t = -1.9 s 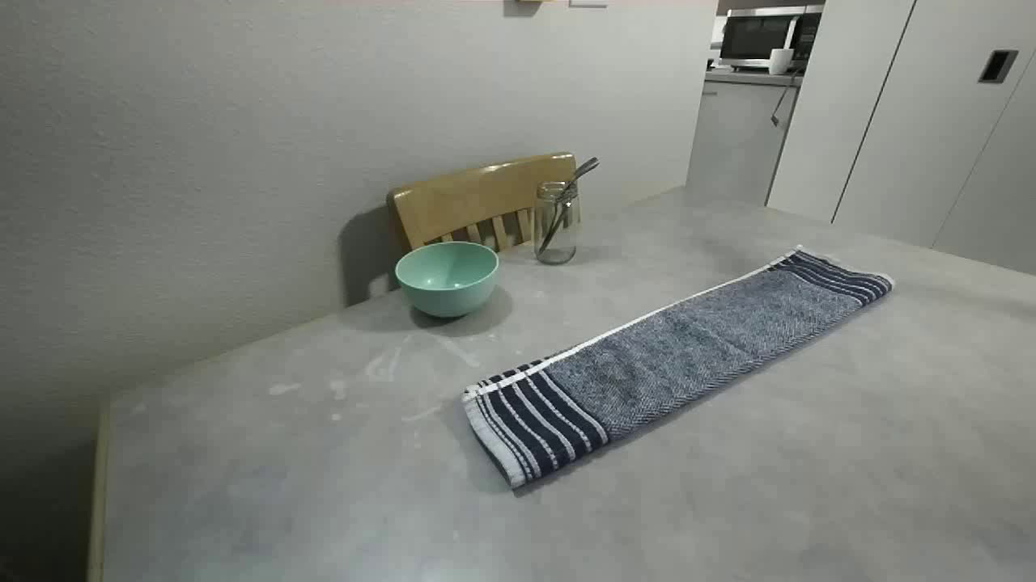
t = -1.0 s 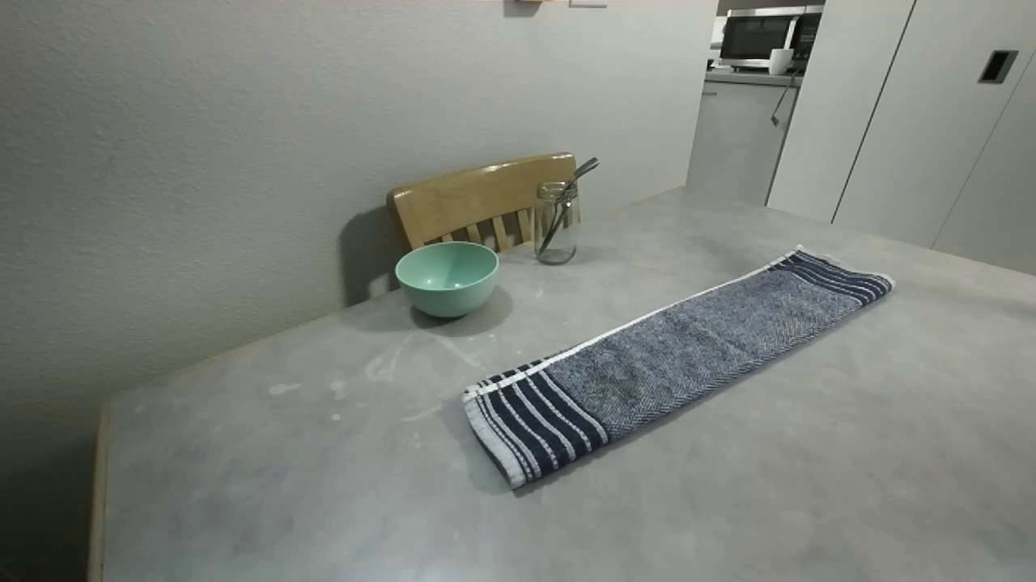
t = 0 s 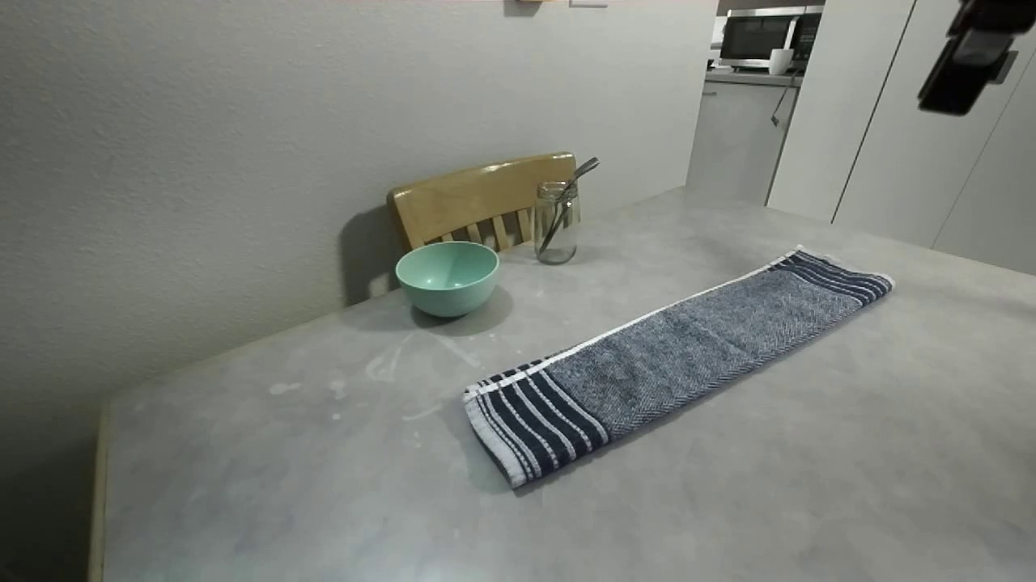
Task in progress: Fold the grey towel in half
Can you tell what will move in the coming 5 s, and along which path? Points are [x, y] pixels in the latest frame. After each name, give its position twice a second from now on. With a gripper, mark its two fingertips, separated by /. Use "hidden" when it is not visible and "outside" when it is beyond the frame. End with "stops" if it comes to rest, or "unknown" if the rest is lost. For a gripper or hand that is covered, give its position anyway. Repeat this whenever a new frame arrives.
gripper: [924, 99]/[934, 110] [865, 132]/[864, 147] [798, 165]/[773, 182] [723, 196]/[681, 214] [707, 205]/[665, 224] [626, 256]/[583, 281] [616, 261]/[573, 286] [579, 307]/[537, 342] [567, 320]/[528, 360] [572, 325]/[536, 369] [572, 377]/[542, 432]

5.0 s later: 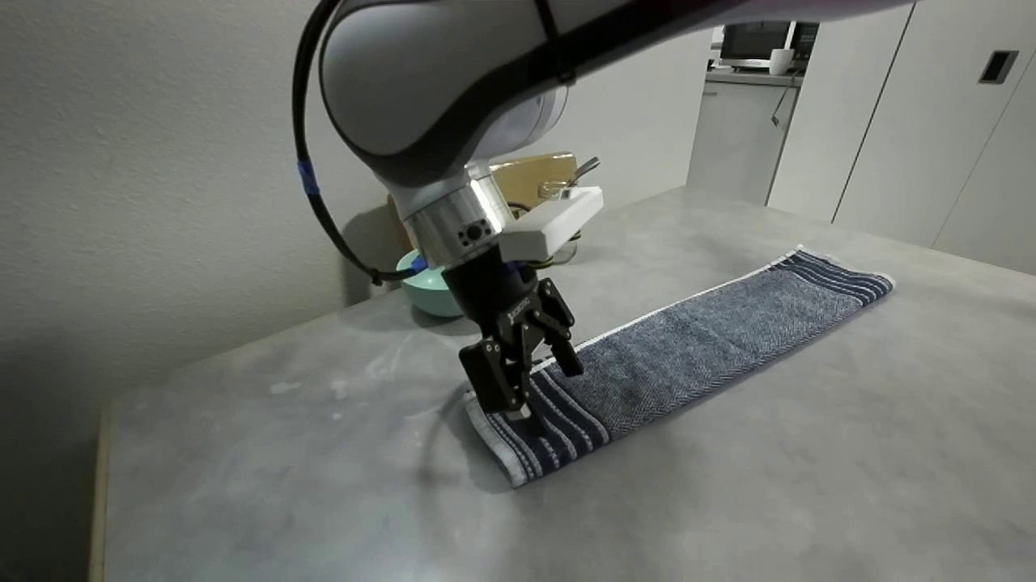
gripper: [572, 377]/[542, 432] [572, 378]/[541, 433] [582, 407]/[555, 468] [589, 424]/[564, 490] [582, 426]/[555, 493] [542, 427]/[489, 498] [541, 421]/[477, 493] [543, 418]/[480, 488] [556, 408]/[497, 478] [557, 399]/[499, 466] [560, 391]/[500, 452]

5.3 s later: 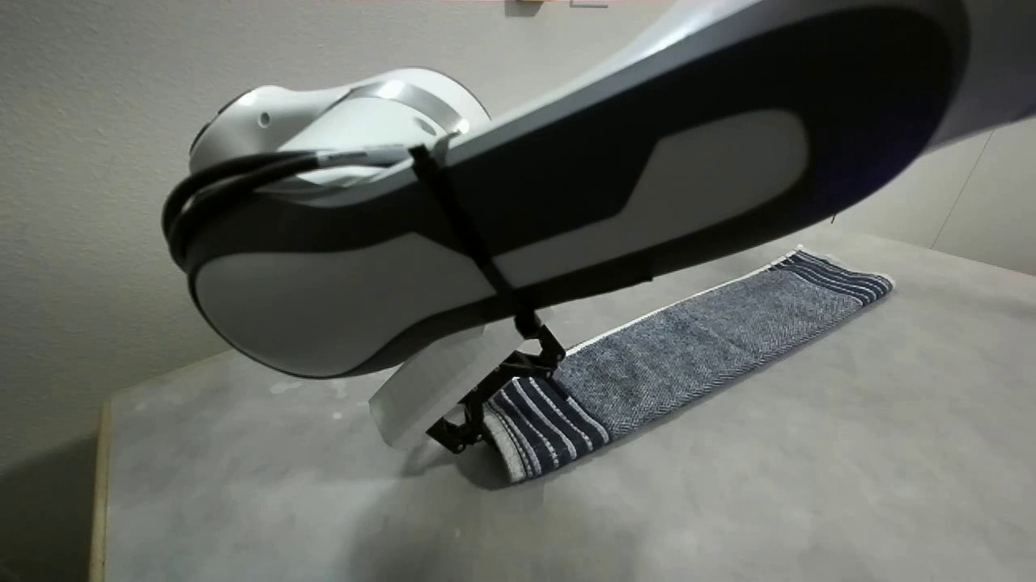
grey striped towel: [678, 352] [681, 351] [681, 351] [680, 352] [682, 352] [691, 337] [690, 324] stops
gripper: [558, 395]/[504, 446] [543, 415]/[523, 434] [527, 424]/[523, 430] [525, 428]/[522, 433] [531, 432]/[529, 438] [527, 369]/[525, 375] [540, 283]/[539, 287] [538, 234]/[538, 238] [568, 248]/[565, 252] [598, 257]/[594, 261] [600, 258]/[596, 261]

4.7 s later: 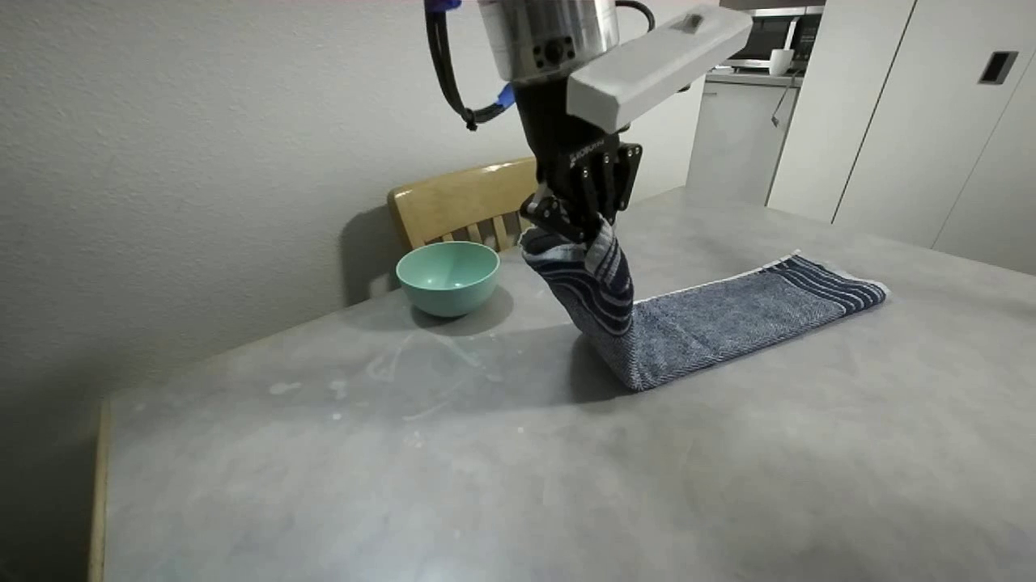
grey striped towel: [688, 320] [687, 320] [694, 306] [704, 288] [722, 265] [739, 252] [757, 242] [776, 231] [792, 226] [799, 232] [792, 273]
gripper: [600, 258]/[596, 261] [600, 258]/[595, 262] [591, 266]/[586, 269] [625, 202]/[619, 203] [700, 167]/[696, 166] [751, 163]/[749, 163] [797, 142]/[795, 142] [836, 120]/[833, 120] [863, 112]/[860, 112] [880, 115]/[876, 116] [876, 180]/[869, 180]

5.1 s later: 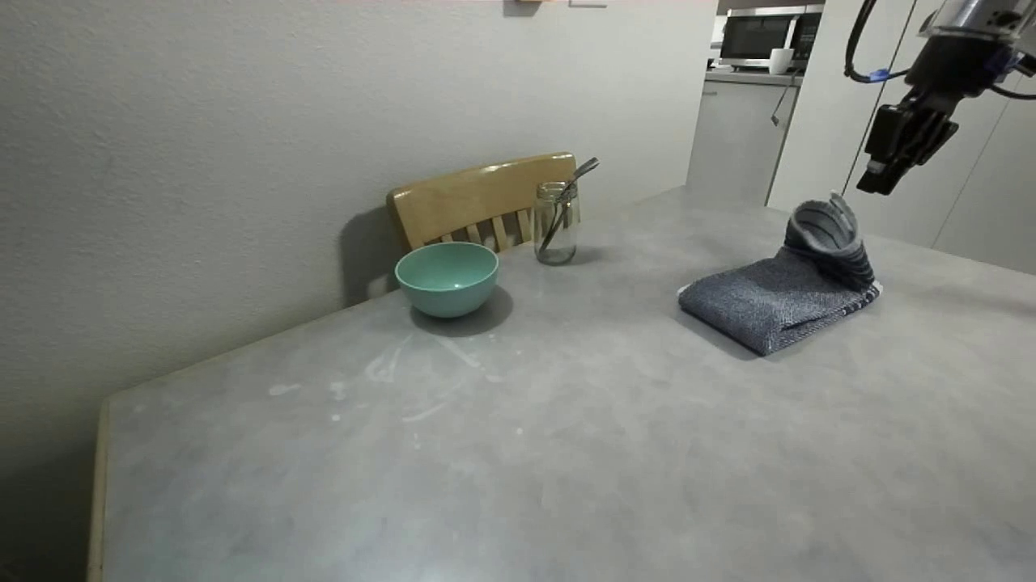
gripper: [879, 192]/[866, 191] [873, 165]/[845, 165] [830, 164]/[802, 163] [826, 225]/[818, 223] [837, 262]/[825, 261] [848, 264]/[812, 269] [844, 247]/[796, 262] [853, 243]/[806, 264] [851, 243]/[802, 265] [843, 242]/[795, 264] [844, 251]/[797, 274]

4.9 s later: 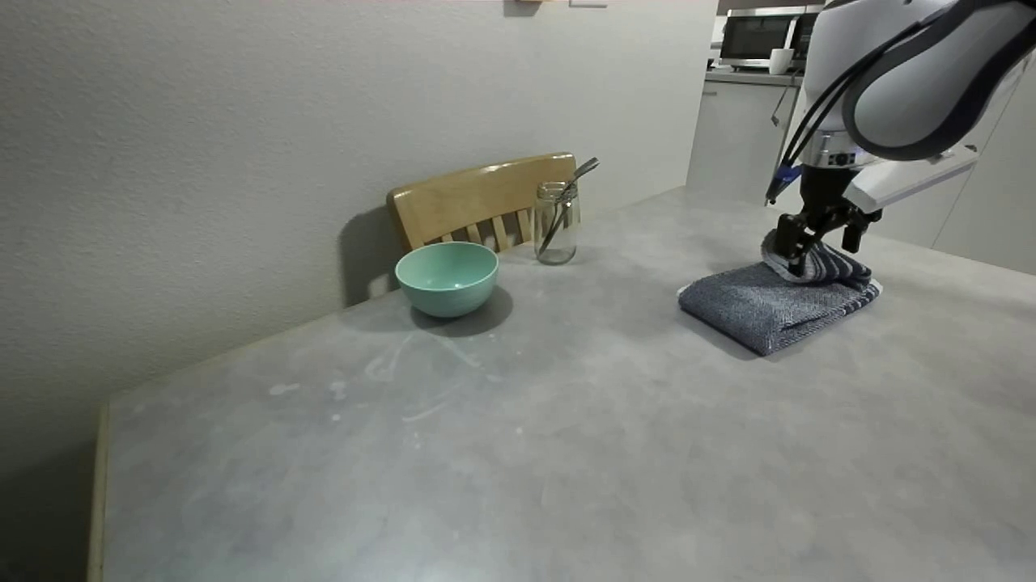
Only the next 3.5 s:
gripper: [844, 250]/[796, 273] [838, 258]/[799, 276] [823, 264]/[809, 270] [837, 243]/[836, 243] [879, 230]/[862, 226] [858, 223]/[822, 214] [841, 170]/[795, 168] [883, 87]/[821, 94]

